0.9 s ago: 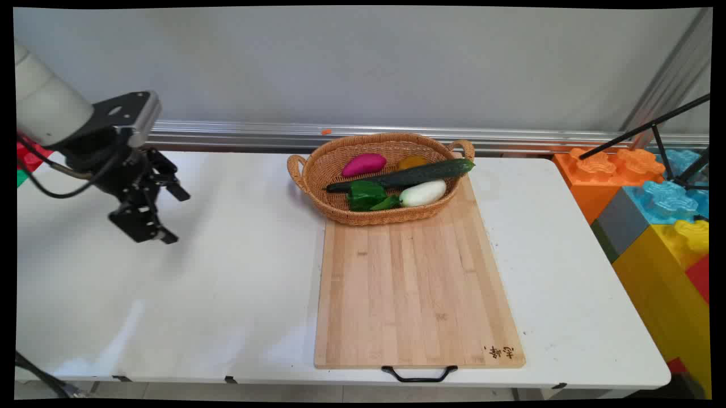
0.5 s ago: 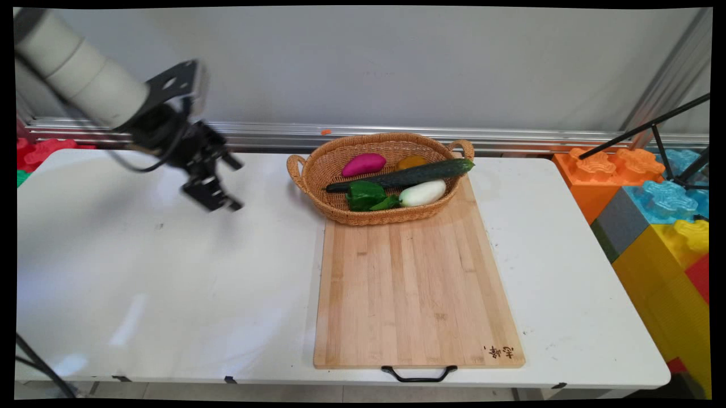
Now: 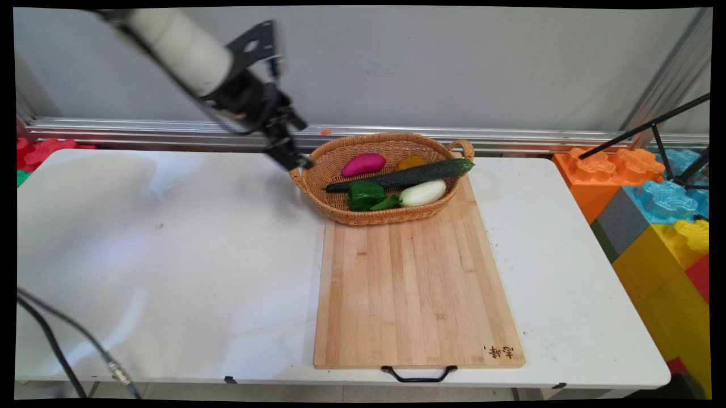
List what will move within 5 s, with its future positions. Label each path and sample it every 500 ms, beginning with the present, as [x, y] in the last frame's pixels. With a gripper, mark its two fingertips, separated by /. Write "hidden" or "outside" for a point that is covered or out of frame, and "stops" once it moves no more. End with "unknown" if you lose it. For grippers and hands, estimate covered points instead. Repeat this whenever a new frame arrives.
dark green cucumber: [403, 177] [403, 177] [403, 177] [403, 177] [402, 178] [414, 154] [438, 130] [431, 169] [424, 208] [417, 245] [416, 251]
black robot gripper: [310, 165]/[304, 126] [363, 162]/[355, 127] [379, 175]/[372, 146] [393, 188]/[387, 166] [392, 188]/[389, 172] [404, 162]/[401, 149] [423, 141]/[420, 127] [417, 180]/[414, 165] [412, 219]/[409, 203] [406, 256]/[404, 238] [407, 272]/[404, 236]

